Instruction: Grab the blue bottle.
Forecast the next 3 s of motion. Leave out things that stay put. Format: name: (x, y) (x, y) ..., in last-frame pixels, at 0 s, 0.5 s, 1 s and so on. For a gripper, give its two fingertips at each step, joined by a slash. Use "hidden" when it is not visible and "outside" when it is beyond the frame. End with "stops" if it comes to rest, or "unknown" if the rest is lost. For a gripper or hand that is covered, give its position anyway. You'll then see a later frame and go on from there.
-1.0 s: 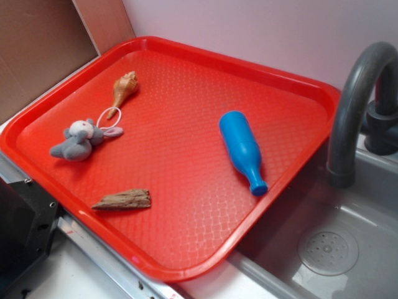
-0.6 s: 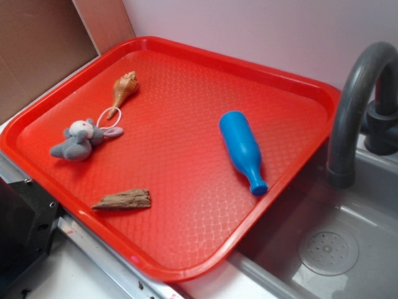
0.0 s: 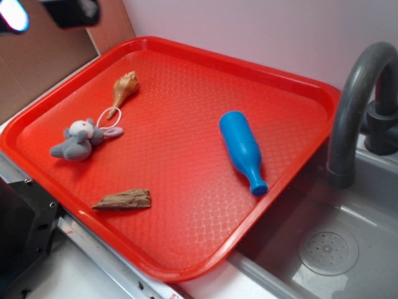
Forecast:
blue plastic bottle: (242, 148) (242, 148) (242, 148) (244, 149) (248, 146) (254, 143) (210, 120)
robot's right gripper: (26, 25)/(83, 18) (135, 66)/(197, 48) (194, 121)/(254, 102) (231, 159)/(290, 142) (231, 150)/(285, 135) (240, 149)/(284, 139) (204, 122)/(249, 111)

